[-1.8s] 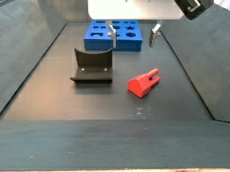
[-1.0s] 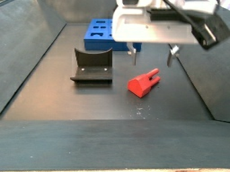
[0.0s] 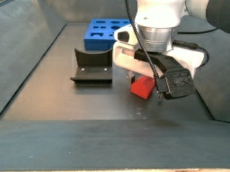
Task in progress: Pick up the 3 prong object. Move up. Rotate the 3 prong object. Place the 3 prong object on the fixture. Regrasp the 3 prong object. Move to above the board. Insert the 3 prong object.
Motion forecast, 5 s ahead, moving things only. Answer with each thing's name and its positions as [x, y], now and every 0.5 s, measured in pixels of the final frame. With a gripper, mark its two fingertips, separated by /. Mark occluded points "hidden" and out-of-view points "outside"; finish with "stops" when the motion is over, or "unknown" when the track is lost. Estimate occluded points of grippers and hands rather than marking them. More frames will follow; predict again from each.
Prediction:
red three-prong object: [145, 84] [146, 83] [147, 83] [148, 81] [151, 70] [157, 60] [160, 59] [161, 60] [165, 61] [167, 63] [166, 64]
gripper: [133, 87]/[159, 97] [139, 88]/[150, 93] [139, 89]/[151, 93] [139, 88]/[151, 92] [141, 77]/[154, 81] [148, 66]/[160, 70] [149, 64]/[160, 69] [151, 64]/[159, 70] [153, 63]/[156, 70] [155, 63]/[154, 70] [157, 64]/[152, 70]

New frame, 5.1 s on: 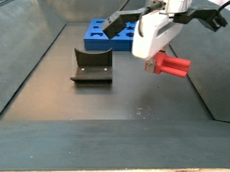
red three-prong object: [166, 64] [164, 65] [162, 66] [160, 66] [157, 76] [155, 84] [154, 87] stops
gripper: [157, 64]/[151, 70] [159, 65]/[150, 69] [160, 66]/[148, 68] [161, 67]/[148, 67] [159, 77]/[147, 78] [163, 83]/[138, 84] [166, 73]/[139, 74] [171, 59]/[141, 60] [169, 58]/[144, 64] [165, 56]/[147, 67] [160, 55]/[152, 69]

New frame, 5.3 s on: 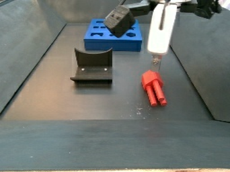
red three-prong object: [154, 87] [154, 87] [154, 87] [154, 87] [154, 87] [154, 87] [154, 87] [154, 87] [154, 86] [154, 82] [158, 69]
gripper: [157, 54]/[156, 69] [153, 54]/[161, 70] [148, 55]/[166, 69] [145, 56]/[170, 67] [142, 58]/[172, 65] [141, 60]/[172, 62] [142, 64]/[171, 64] [140, 76]/[167, 76] [138, 83]/[165, 83] [146, 79]/[158, 79] [148, 67]/[161, 67]

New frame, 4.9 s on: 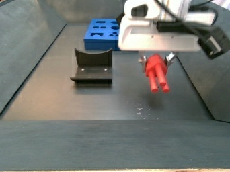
red three-prong object: [157, 72] [160, 60] [165, 43] [163, 24] [150, 11] [137, 9] [123, 13] [111, 18] [101, 20] [95, 27] [93, 38]
gripper: [148, 69]/[160, 69] [149, 60]/[163, 60] [153, 42]/[168, 43] [149, 23]/[165, 24] [136, 14]/[152, 16] [124, 11]/[140, 13] [113, 13]/[128, 15] [102, 16]/[116, 17] [93, 15]/[107, 16] [86, 19]/[99, 19] [87, 41]/[99, 40]

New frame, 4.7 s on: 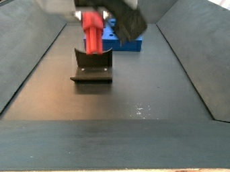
red three-prong object: [93, 31] [93, 42] [93, 53] [93, 60] stops
gripper: [87, 28]/[100, 28] [87, 49]/[99, 48] [87, 51]/[98, 51] [78, 47]/[104, 46] [75, 27]/[103, 26] [74, 7]/[104, 5] [75, 6]/[105, 3] [75, 7]/[105, 4] [75, 8]/[106, 5] [75, 7]/[107, 4] [75, 4]/[107, 3]

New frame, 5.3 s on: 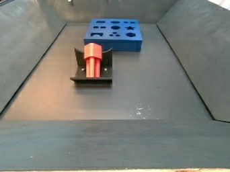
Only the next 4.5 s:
red three-prong object: [93, 60] [93, 60] [93, 60] [93, 60] [92, 52] [92, 41] [90, 21] [89, 6] hidden hidden
gripper: [75, 5]/[107, 3] [80, 28]/[109, 25] [82, 45]/[109, 43] [82, 58]/[108, 56] [88, 54]/[100, 53] [86, 40]/[100, 38] [84, 20]/[99, 18] outside outside outside

